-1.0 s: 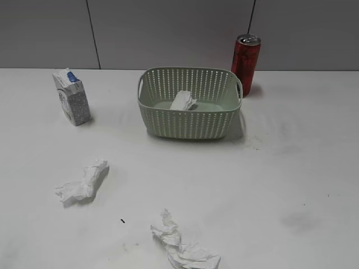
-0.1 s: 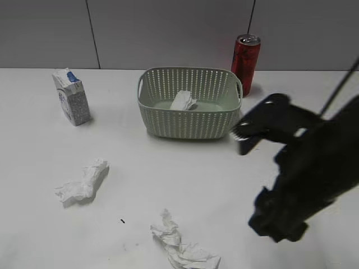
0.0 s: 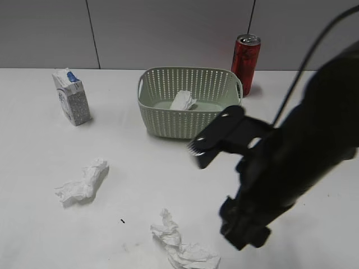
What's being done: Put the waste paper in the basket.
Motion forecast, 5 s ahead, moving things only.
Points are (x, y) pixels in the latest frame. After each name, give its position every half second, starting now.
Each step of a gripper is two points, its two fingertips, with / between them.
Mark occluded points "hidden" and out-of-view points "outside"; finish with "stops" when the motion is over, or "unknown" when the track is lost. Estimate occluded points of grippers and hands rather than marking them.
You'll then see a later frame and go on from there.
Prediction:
crumpled white paper: (182, 246) (182, 246) (175, 236) (157, 176) (175, 77) (178, 66) (174, 97) (173, 107) stops
robot's right gripper: (231, 233)/(251, 199) (161, 265)/(181, 231) (166, 257)/(177, 238) (128, 163)/(128, 163) (173, 44)/(173, 44) (168, 85)/(175, 78) (170, 83)/(191, 63) (262, 83)/(289, 74) outside outside outside

